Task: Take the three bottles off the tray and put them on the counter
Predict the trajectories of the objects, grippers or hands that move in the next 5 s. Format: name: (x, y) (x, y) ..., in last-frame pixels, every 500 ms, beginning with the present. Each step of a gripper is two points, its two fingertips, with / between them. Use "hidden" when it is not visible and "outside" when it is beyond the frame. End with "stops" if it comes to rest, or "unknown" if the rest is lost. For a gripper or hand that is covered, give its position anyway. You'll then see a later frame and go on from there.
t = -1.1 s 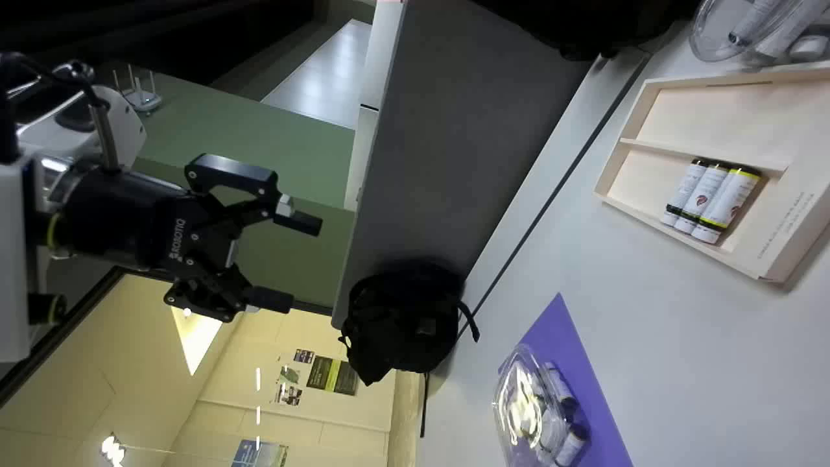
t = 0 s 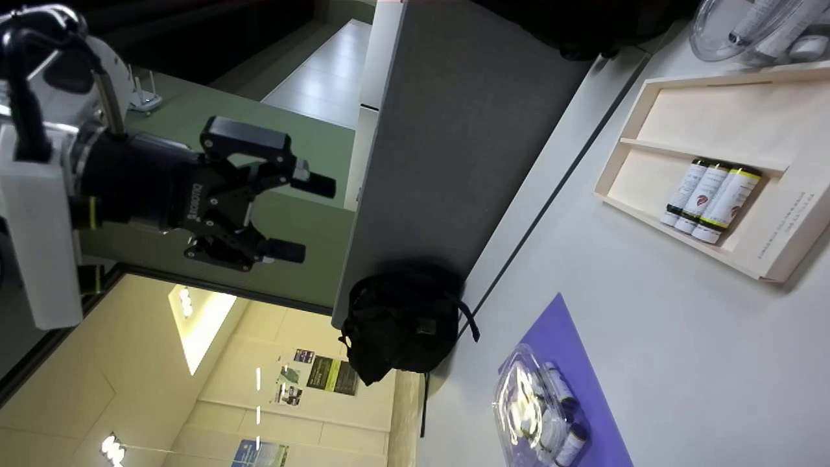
gripper: (334, 187)/(307, 249) (390, 109)/(345, 161) (406, 83)/(357, 133) (405, 83)/(357, 133) (421, 89)/(372, 126) (520, 79)/(465, 104) (554, 74)/(496, 101) (571, 83)/(510, 109) (695, 112)/(611, 133) (773, 162)/(681, 164) (756, 182)/(674, 175)

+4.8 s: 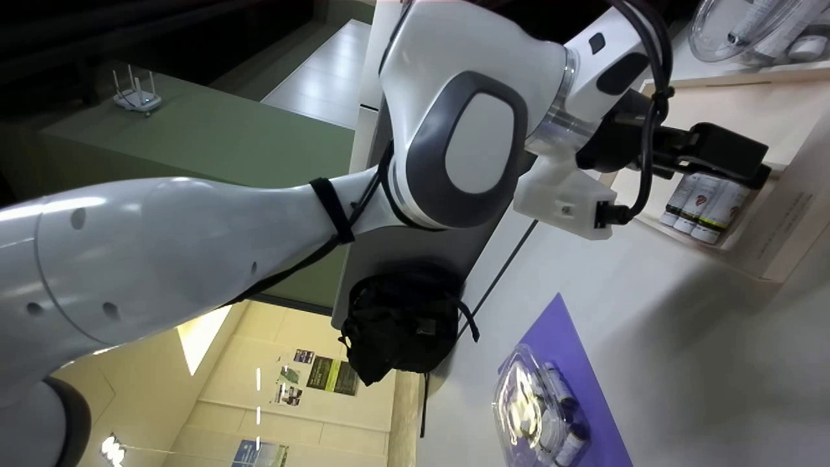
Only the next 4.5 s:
white bottle with black cap: (683, 192) (683, 192) (682, 192) (668, 189) (628, 174) (545, 173) (560, 256) (593, 281) stops
white bottle with red logo: (702, 197) (701, 198) (698, 198) (681, 195) (638, 177) (550, 175) (565, 259) (598, 285) (610, 289) (617, 291)
white bottle with yellow stripes: (726, 204) (726, 205) (723, 206) (707, 201) (662, 184) (568, 181) (584, 265) (618, 291) (631, 290) (638, 288)
gripper: (763, 176)/(679, 171) (755, 190)/(675, 182) (775, 203)/(692, 194) (750, 192)/(704, 188) (701, 170)/(677, 169) (595, 166)/(578, 166) (610, 254)/(594, 252) (650, 283)/(631, 281) (641, 275)/(604, 271) (569, 248)/(527, 248)

